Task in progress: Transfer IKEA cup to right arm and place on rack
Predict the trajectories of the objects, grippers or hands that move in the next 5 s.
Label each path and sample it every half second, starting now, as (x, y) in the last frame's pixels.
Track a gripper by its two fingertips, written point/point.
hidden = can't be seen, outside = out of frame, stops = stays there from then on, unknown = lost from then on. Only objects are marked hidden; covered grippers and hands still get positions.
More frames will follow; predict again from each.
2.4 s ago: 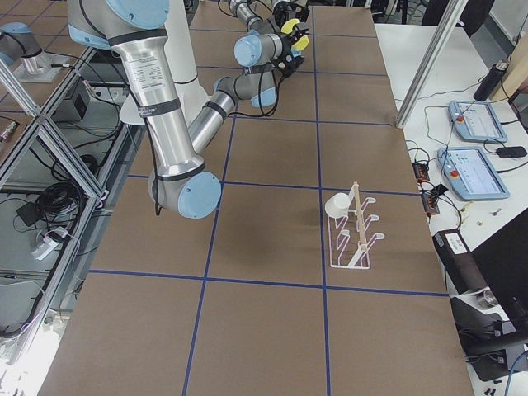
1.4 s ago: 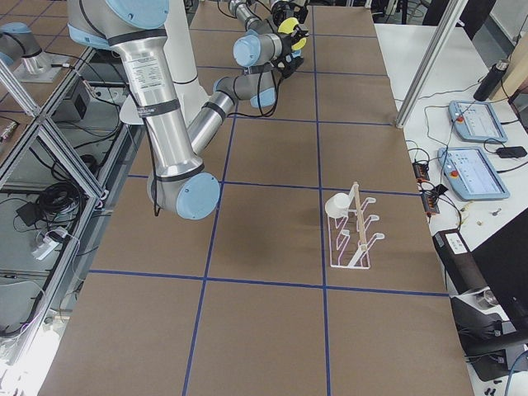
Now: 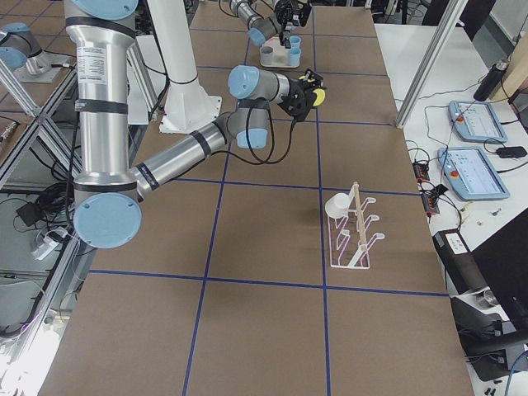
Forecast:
yellow cup: (314, 96) (324, 145) (334, 194) (339, 209) (340, 211) (342, 213) (341, 217) (340, 223) stops
robot's left gripper: (289, 46)/(296, 25) (290, 48)/(297, 27) (292, 51)/(299, 31) (291, 52)/(299, 32) (291, 52)/(298, 32) (291, 53)/(298, 33) (290, 54)/(298, 33) (290, 54)/(298, 34) (290, 54)/(298, 33) (298, 54)/(301, 37) (311, 41)/(310, 36)
robot's right gripper: (324, 86)/(314, 103) (336, 155)/(330, 174) (347, 195)/(343, 214) (353, 197)/(351, 214) (356, 197)/(354, 213) (356, 202)/(354, 218) (355, 205)/(353, 221) (355, 205)/(353, 221) (355, 200)/(352, 223) (351, 186)/(350, 208) (335, 177)/(335, 200)

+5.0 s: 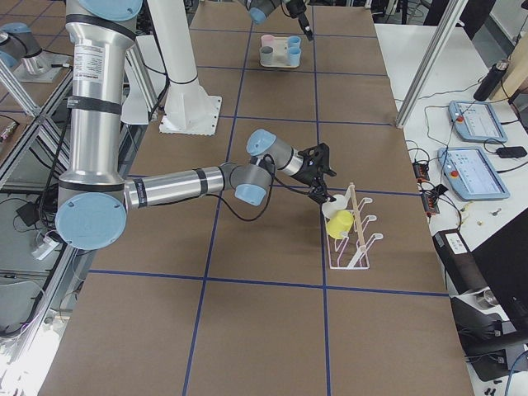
pink cup: (267, 42) (267, 42) (267, 42) (267, 42) (267, 42) (267, 42) (267, 42) (270, 37) (278, 26) (286, 23) (295, 25)
robot's left gripper: (311, 40)/(310, 36) (304, 16)/(300, 23) (285, 10)/(279, 18) (277, 16)/(272, 24) (279, 23)/(274, 31) (274, 30)/(270, 38) (271, 35)/(266, 41) (267, 41)/(266, 42) (276, 27)/(276, 27) (288, 5)/(288, 5) (296, 13)/(296, 13)
robot's right gripper: (335, 177)/(334, 200) (317, 177)/(317, 200) (308, 162)/(309, 186) (304, 156)/(305, 180) (304, 156)/(306, 180) (304, 157)/(306, 181) (304, 158)/(306, 181) (304, 157)/(306, 181) (304, 158)/(306, 181) (305, 153)/(307, 177) (306, 137)/(305, 162)

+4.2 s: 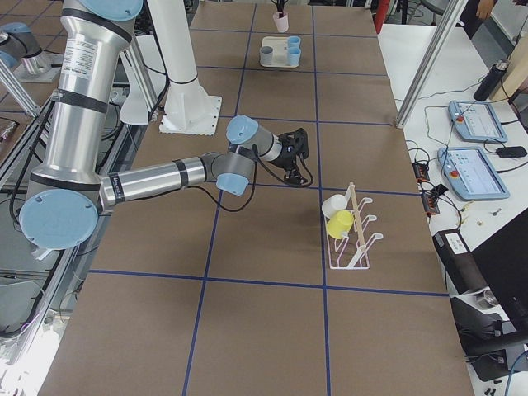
pink cup: (280, 22) (289, 24) (298, 26) (297, 28) (296, 30) (294, 31) (290, 28) (287, 24) (285, 22) stops
robot's left gripper: (280, 18)/(280, 19) (293, 3)/(293, 3) (295, 24)/(295, 24) (292, 51)/(293, 51) (295, 48)/(295, 47) (293, 42)/(293, 41) (288, 40)/(288, 39) (282, 37)/(283, 36) stops
robot's right gripper: (304, 157)/(306, 181) (305, 151)/(307, 175) (306, 126)/(304, 151) (308, 82)/(299, 107) (310, 55)/(297, 79) (313, 39)/(298, 61) (310, 30)/(295, 52) (304, 24)/(289, 45) (303, 23)/(287, 44) stops

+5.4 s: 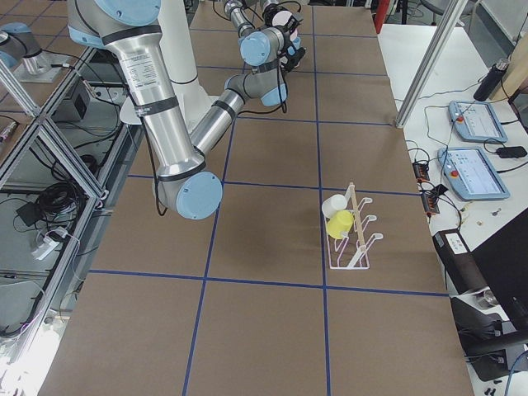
pink cup: (283, 21) (284, 21) (285, 21) (284, 21) (282, 21) (281, 23) (285, 34) (295, 56) (312, 90) (321, 139) (330, 188)
robot's left gripper: (280, 34)/(280, 33) (279, 34)/(280, 34) (275, 39)/(283, 26) (275, 40)/(283, 24) (275, 40)/(284, 25) (276, 41)/(284, 25) (277, 42)/(285, 27) (284, 44)/(290, 28) (292, 49)/(298, 34) (296, 55)/(301, 41) (296, 57)/(302, 43)
robot's right gripper: (299, 22)/(283, 42) (297, 23)/(285, 39) (297, 23)/(286, 38) (296, 22)/(285, 36) (294, 21)/(283, 36) (292, 26)/(281, 40) (294, 33)/(283, 48) (307, 56)/(298, 73) (327, 91)/(319, 109) (340, 131)/(334, 150) (339, 181)/(333, 201)

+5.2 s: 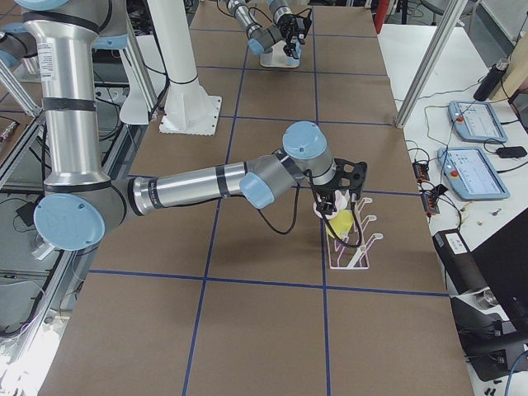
pink cup: (332, 204) (336, 219) (339, 231) (339, 232) (340, 234) (340, 236) (341, 238) stops
robot's right gripper: (340, 190)/(335, 210) (350, 210)/(345, 229) (354, 218)/(349, 237) (356, 219)/(352, 238) (357, 219)/(354, 237) (357, 222)/(353, 240) (356, 224)/(352, 242) (355, 223)/(352, 241) (354, 224)/(351, 241) (358, 215)/(354, 239) (362, 195)/(360, 220)

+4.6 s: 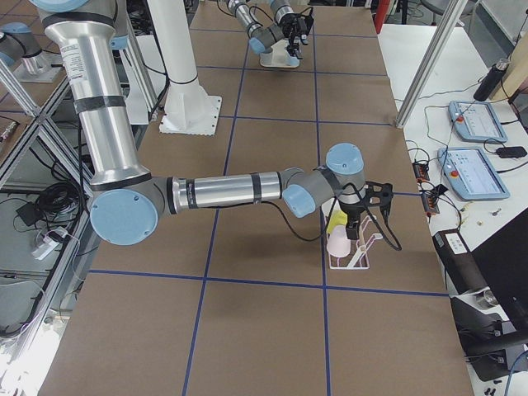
robot's left gripper: (301, 57)/(306, 44) (304, 49)/(306, 41) (298, 30)/(296, 32) (304, 19)/(298, 27) (306, 21)/(301, 28) (300, 26)/(297, 31) (295, 33)/(292, 39) (292, 35)/(290, 41) (292, 37)/(290, 42) (291, 39)/(291, 40) (297, 24)/(296, 24)
robot's right gripper: (359, 211)/(356, 236) (360, 193)/(357, 218) (342, 188)/(338, 213) (329, 185)/(325, 211) (325, 180)/(322, 206) stops

